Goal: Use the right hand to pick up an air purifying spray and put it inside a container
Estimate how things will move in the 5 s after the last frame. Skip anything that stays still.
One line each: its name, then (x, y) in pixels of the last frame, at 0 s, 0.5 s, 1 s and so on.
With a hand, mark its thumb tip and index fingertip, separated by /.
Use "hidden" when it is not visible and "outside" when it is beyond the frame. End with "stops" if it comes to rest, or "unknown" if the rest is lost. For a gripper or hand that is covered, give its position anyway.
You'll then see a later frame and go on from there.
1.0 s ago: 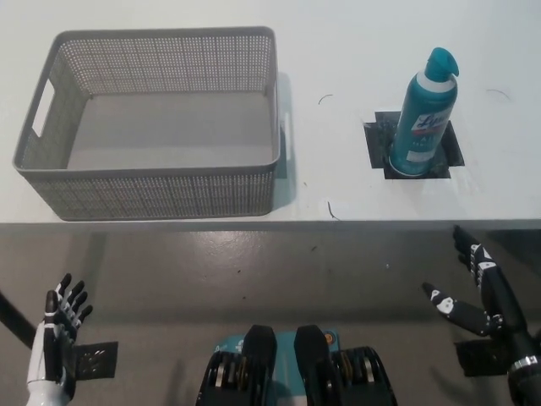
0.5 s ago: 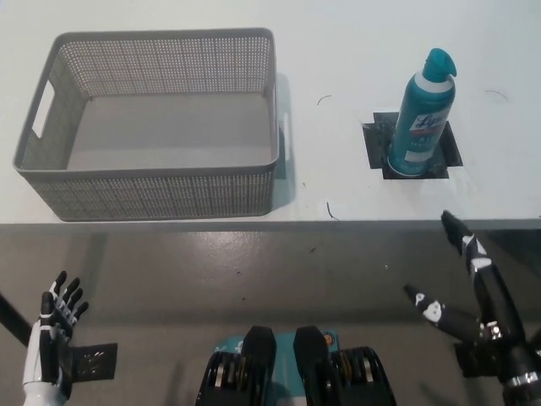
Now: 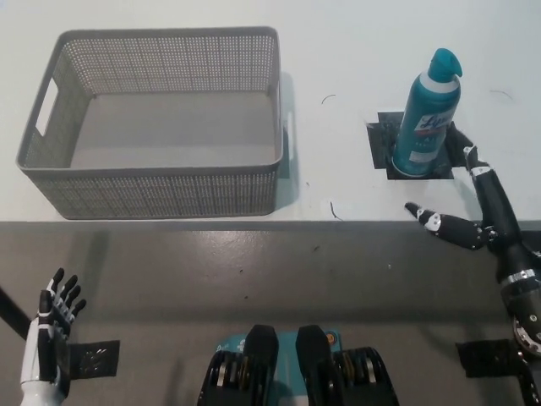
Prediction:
teal air spray can: (424, 116) (424, 116) (424, 116) (425, 115) (435, 98) (448, 76) (440, 14) hidden (205, 19) (207, 114) (208, 114)
left robot hand: (46, 291)/(61, 269) (54, 289)/(59, 267) (63, 289)/(59, 266) (73, 286)/(58, 267) (80, 285)/(62, 264) (87, 289)/(67, 260) (92, 287)/(72, 260) (98, 283)/(79, 258) (103, 281)/(83, 256) (105, 282)/(85, 256) (101, 282)/(85, 261)
right robot hand: (407, 205)/(451, 126) (408, 209)/(448, 137) (410, 206)/(455, 138) (403, 134)/(456, 65) (404, 94)/(454, 45) (419, 74)/(456, 57) outside outside (169, 16)/(211, 0) (163, 75)/(190, 5) (151, 38)/(194, 0)

